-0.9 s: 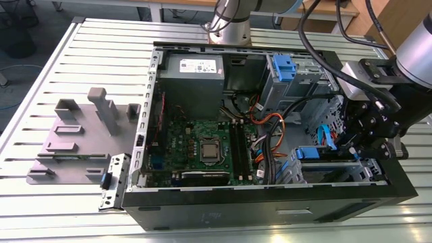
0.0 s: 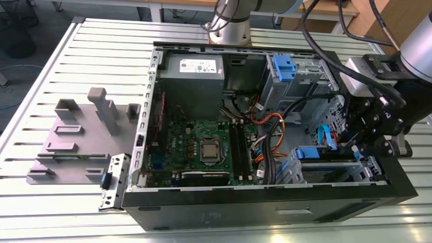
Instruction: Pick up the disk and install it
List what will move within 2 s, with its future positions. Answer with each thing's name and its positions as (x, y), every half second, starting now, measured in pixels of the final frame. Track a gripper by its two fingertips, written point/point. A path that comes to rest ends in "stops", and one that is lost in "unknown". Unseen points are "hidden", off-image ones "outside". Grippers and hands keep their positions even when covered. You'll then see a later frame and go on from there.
gripper: (342, 141)/(346, 151) (347, 136)/(352, 147) (349, 134)/(354, 144) stops

